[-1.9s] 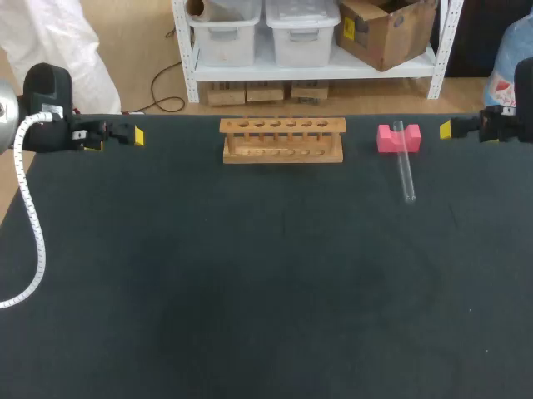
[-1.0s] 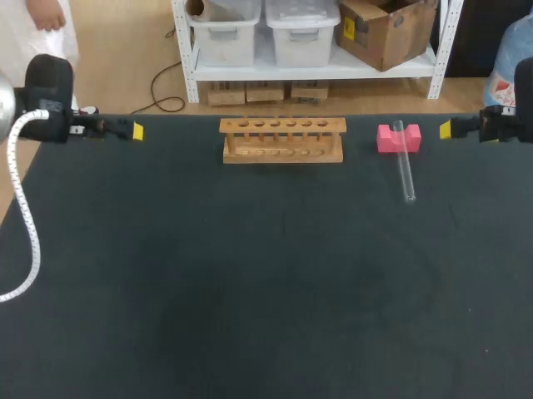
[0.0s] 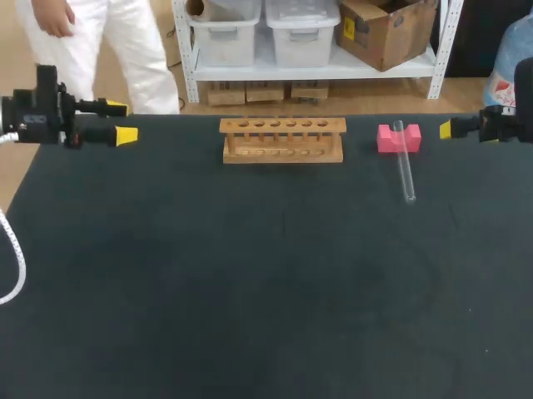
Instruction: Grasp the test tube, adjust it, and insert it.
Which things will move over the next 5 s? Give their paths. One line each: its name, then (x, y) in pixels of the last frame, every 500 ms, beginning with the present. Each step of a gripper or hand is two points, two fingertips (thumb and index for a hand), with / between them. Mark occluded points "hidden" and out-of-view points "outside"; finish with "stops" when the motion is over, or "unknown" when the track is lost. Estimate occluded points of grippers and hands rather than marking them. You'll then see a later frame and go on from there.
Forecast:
human hand: (73, 22)/(71, 35) (97, 9)/(87, 12) (87, 12)/(84, 23) (80, 12)/(79, 26) (74, 11)/(73, 26) (82, 11)/(81, 25) (85, 3)/(80, 13) outside outside (228, 7)/(222, 17) (391, 19)/(382, 28)
robot's left gripper: (127, 111)/(135, 133) (147, 114)/(150, 138) (152, 112)/(154, 135) stops
robot's right gripper: (444, 134)/(481, 137) (444, 134)/(481, 137) (444, 134)/(481, 137) (444, 134)/(481, 137) (441, 140)/(479, 138) (433, 130)/(475, 118) (421, 131)/(467, 117) (403, 140)/(449, 127) (391, 152)/(436, 139) (389, 161)/(432, 150) (386, 167)/(429, 157)

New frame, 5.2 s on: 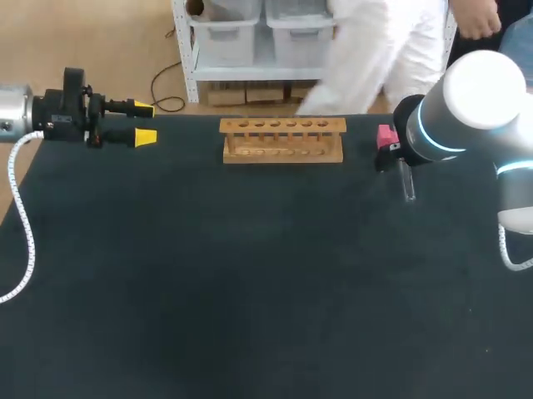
clear glass test tube: (405, 161) (405, 161) (405, 161) (405, 161) (402, 155) (386, 145) (361, 135) (336, 124) (327, 128) (321, 135) (316, 142)
human hand: (500, 27)/(489, 36) (502, 37)/(491, 52) outside outside outside outside outside outside outside outside outside
robot's right gripper: (385, 167)/(427, 157) (394, 165)/(412, 162) (395, 169)/(415, 166) (401, 167)/(411, 166) (402, 159)/(412, 158) (386, 144)/(398, 142) (353, 129)/(364, 127) (331, 128)/(341, 126) (322, 142)/(332, 139) (316, 144)/(326, 142) (314, 149)/(324, 147)

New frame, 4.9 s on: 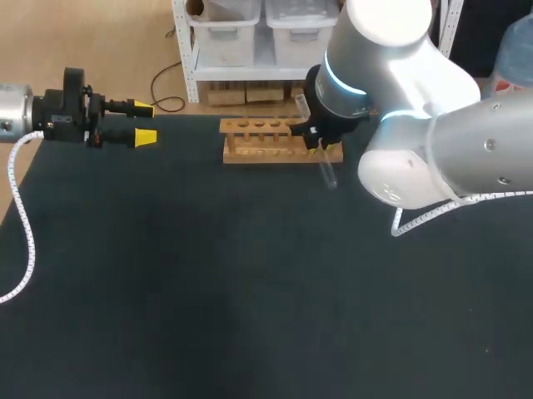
clear glass test tube: (316, 141) (315, 142) (316, 144) (329, 136) (347, 132) (351, 131) stops
human hand: outside outside outside outside outside (379, 96)/(368, 104) (386, 107)/(377, 117) (394, 121)/(387, 134) (402, 134)/(398, 151) outside outside
robot's right gripper: (314, 149)/(324, 146) (313, 151)/(323, 149) (314, 153)/(323, 151) (327, 142)/(337, 141) (341, 133)/(353, 132) (347, 133)/(359, 131) stops

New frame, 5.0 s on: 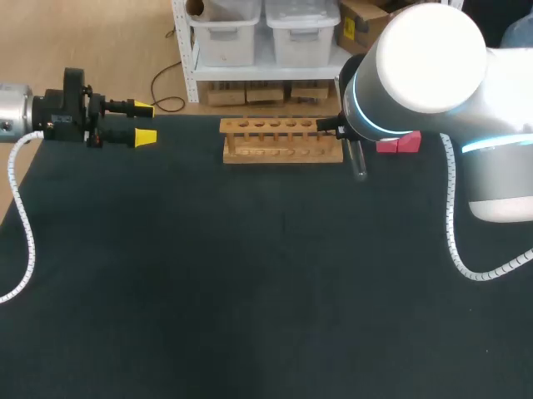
clear glass test tube: (351, 130) (346, 136) (333, 136) (325, 136) (321, 136) (317, 139) (312, 141) (311, 140) (314, 135) (320, 133) (321, 133)
robot's right gripper: (347, 133)/(359, 132) (338, 137)/(350, 136) (328, 140)/(339, 138) (320, 141)/(330, 140) (316, 139)/(326, 138) (312, 143)/(322, 142) (309, 147)/(319, 146) (304, 145)/(315, 144) (309, 135)/(320, 135) (316, 134)/(327, 134) (318, 133)/(329, 133)

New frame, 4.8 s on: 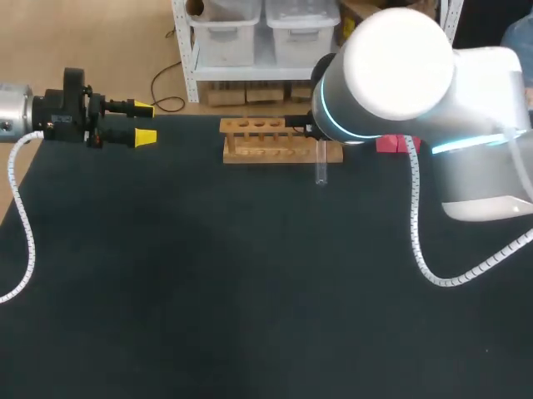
human hand: outside outside outside (343, 121)/(329, 131) (321, 134)/(305, 145) (329, 136)/(314, 148) outside outside outside outside outside
robot's right gripper: (316, 132)/(328, 132) (318, 134)/(329, 133) (318, 134)/(329, 133) (318, 134)/(329, 133) (318, 134)/(329, 134) (318, 134)/(329, 133) (318, 134)/(329, 133) (318, 134)/(329, 133) (318, 133)/(329, 133) (314, 141)/(325, 141) (311, 142)/(321, 142)

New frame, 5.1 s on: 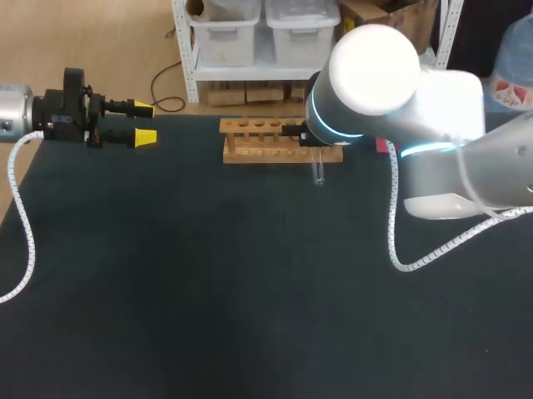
clear glass test tube: (315, 137) (313, 140) (311, 143) (309, 139) (307, 135) (316, 129) (316, 131) (316, 131) (310, 121) (310, 113) (317, 108)
robot's right gripper: (310, 143)/(321, 143) (309, 145)/(319, 145) (308, 146)/(318, 146) (306, 148)/(316, 148) (303, 138)/(313, 138) (312, 132)/(324, 131) (312, 133)/(323, 132) (312, 133)/(323, 132) (305, 121)/(317, 122) (302, 107)/(313, 110) (310, 87)/(321, 89)

